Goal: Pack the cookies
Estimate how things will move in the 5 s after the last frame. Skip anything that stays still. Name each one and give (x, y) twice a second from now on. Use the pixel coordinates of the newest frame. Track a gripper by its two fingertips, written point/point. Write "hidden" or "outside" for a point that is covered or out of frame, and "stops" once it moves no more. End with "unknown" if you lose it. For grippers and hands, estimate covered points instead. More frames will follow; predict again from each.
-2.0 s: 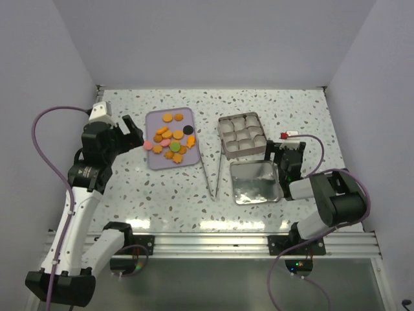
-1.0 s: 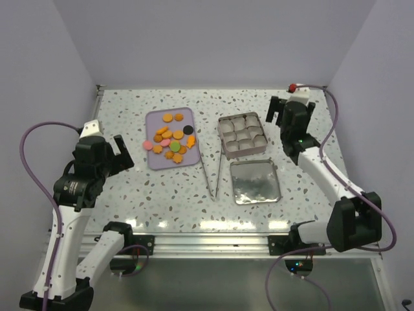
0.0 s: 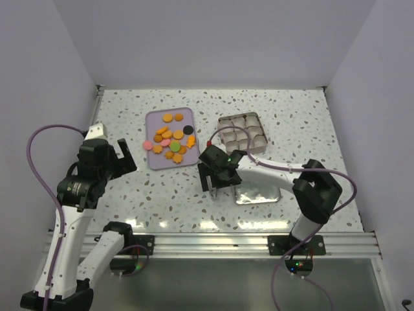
metal tongs: (211, 170) (211, 170) (211, 170) (217, 169) (213, 162) (193, 157) (178, 152) (175, 148) (173, 144) (166, 141) (161, 144)
robot's left gripper: (107, 168)/(132, 160) (106, 168)/(132, 160) (107, 168)/(132, 160) (109, 167)/(134, 160) (134, 161)/(155, 158) (137, 161)/(158, 158) (155, 161)/(171, 154) (160, 155)/(173, 142) (166, 143)/(171, 136) (168, 138)/(170, 134) (164, 142)/(167, 138)
robot's right gripper: (206, 189)/(227, 184) (204, 185)/(224, 180) (205, 179)/(214, 178) (216, 179)/(222, 178) (211, 168)/(216, 167) (193, 163)/(201, 162) (178, 159)/(185, 158) (174, 154)/(180, 154) (171, 152)/(177, 151) (158, 156)/(172, 154) (150, 161)/(165, 157)

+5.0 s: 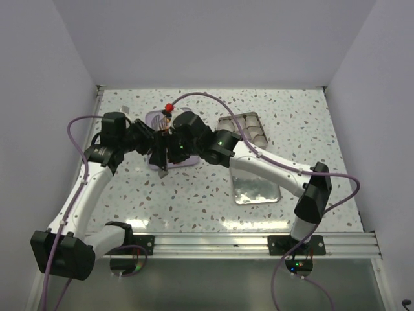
metal tongs: (160, 144) (162, 142) (167, 141) (182, 144) (183, 152) (184, 158) (184, 157) (190, 147) (230, 128) (233, 132) (231, 133)
green round cookie: hidden hidden hidden (175, 146) hidden hidden hidden (180, 132) hidden hidden hidden
robot's left gripper: (164, 142)/(167, 138) (160, 138)/(163, 134) (150, 148)/(163, 135) (116, 156)/(138, 144) (103, 169)/(128, 159) (102, 168)/(128, 159) (102, 168)/(128, 159) (100, 168)/(126, 159) (94, 166)/(121, 155) (93, 171)/(120, 163) (94, 172)/(120, 163)
robot's right gripper: (150, 161)/(165, 157) (153, 161)/(163, 158) (164, 159)/(169, 158) (183, 158)/(192, 156) (187, 169)/(196, 165) (185, 171)/(191, 169) (186, 172)/(190, 170) (192, 160)/(196, 158) (232, 133)/(237, 133) (231, 141)/(236, 140) (229, 142)/(234, 141)

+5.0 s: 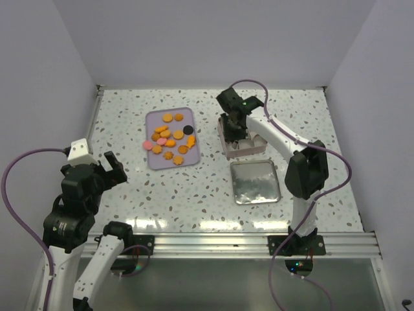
metal tongs: (231, 133) (228, 126) (190, 143) (184, 155) (181, 154) (181, 156) (183, 161) (183, 154) (205, 131) (244, 116) (246, 128)
orange fish-shaped cookie: (170, 143) (170, 143) (170, 143) (170, 143) (170, 143) (170, 143) (170, 145) (170, 142) (192, 120) (234, 104) (238, 119)
robot's right gripper: (229, 142)/(234, 142) (226, 138)/(234, 137) (191, 157)/(199, 154) (186, 168)/(194, 166) (183, 168)/(191, 165) (184, 170)/(191, 167) (189, 178)/(195, 175) (186, 167)/(192, 165) (209, 142)/(215, 141) (244, 130)/(250, 130) (247, 140)/(253, 140)

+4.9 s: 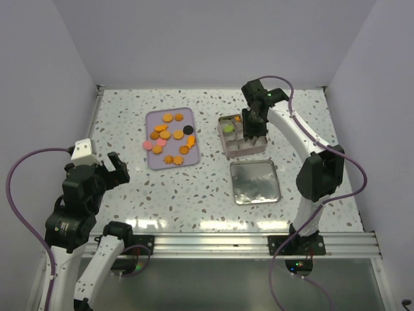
metal tongs: (246, 128) (245, 129) (245, 129) (240, 126) (217, 128) (202, 143) (201, 148) (200, 152) (198, 153) (197, 152) (196, 144)
robot's right gripper: (247, 140)/(253, 140) (245, 141)/(251, 141) (245, 141)/(251, 141) (244, 136)/(252, 136) (218, 141)/(226, 139) (203, 156)/(212, 154) (202, 162)/(210, 160) (201, 166)/(209, 165) (198, 165)/(205, 164) (199, 166)/(205, 165) (198, 157)/(204, 156)

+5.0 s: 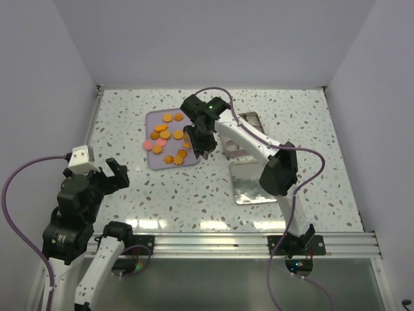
metal tongs: (196, 144) (240, 120) (257, 121) (255, 124) (253, 122) (248, 120) (198, 138) (192, 159) (186, 168) stops
orange fish-shaped cookie: (187, 141) (231, 114) (253, 116) (251, 119) (251, 121) hidden (253, 121) stops
robot's right gripper: (198, 157)/(204, 155) (238, 133)/(244, 133) (258, 133)/(264, 133) (254, 135)/(260, 136) (252, 131)/(261, 131) (247, 130)/(256, 131) (197, 151)/(208, 149) (195, 170)/(205, 167) (190, 180)/(200, 176) (187, 185)/(197, 181) (186, 184)/(195, 180)

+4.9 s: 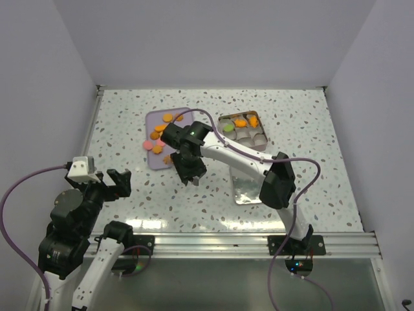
metal tongs: (185, 169) (185, 171) (182, 165) (216, 134) (233, 138) (236, 141) (234, 139) (204, 146) (173, 168) stops
orange flower-shaped cookie: hidden hidden (172, 154) hidden hidden hidden (230, 136) stops
robot's right gripper: (186, 184)/(195, 180) (187, 185)/(196, 181) (187, 182)/(194, 179) (211, 148)/(217, 146) (236, 147)/(242, 146) (237, 155)/(243, 154) (233, 150)/(243, 148) (204, 162)/(214, 159) (175, 185)/(185, 180) (175, 181)/(185, 176) (177, 182)/(186, 177)

